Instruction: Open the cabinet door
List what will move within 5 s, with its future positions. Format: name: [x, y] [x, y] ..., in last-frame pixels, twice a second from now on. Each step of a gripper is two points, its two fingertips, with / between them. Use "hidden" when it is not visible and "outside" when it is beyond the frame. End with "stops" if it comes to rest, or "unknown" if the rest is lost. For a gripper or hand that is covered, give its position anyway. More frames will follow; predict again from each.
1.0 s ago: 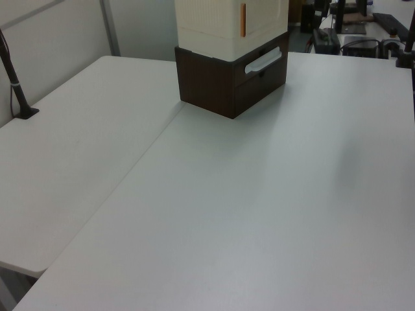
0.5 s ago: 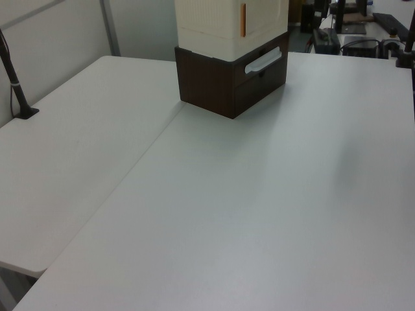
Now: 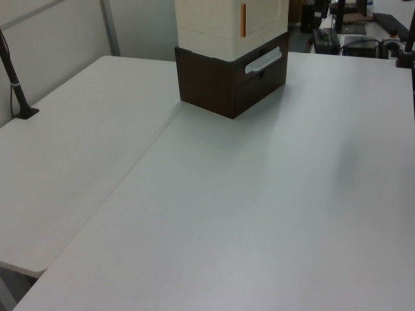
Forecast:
cream cabinet door with orange handle: [260, 14] [260, 14] [260, 14] [260, 14] [260, 14] [260, 14] [260, 14] [260, 14] [268, 16] [285, 16] [305, 14]
gripper: [322, 20]/[316, 27] [322, 20]/[315, 28] [303, 21]/[298, 30] [283, 22]/[276, 32] [259, 18]/[252, 23] [250, 16]/[243, 19] [244, 19]/[240, 21] [244, 20]/[241, 21] [260, 21]/[258, 22] [290, 21]/[288, 22] [338, 4]/[332, 7]

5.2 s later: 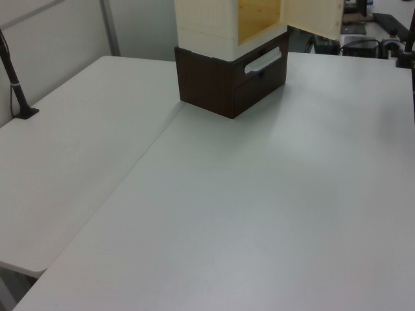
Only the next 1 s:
cream cabinet door with orange handle: [313, 12] [322, 9] [322, 7]

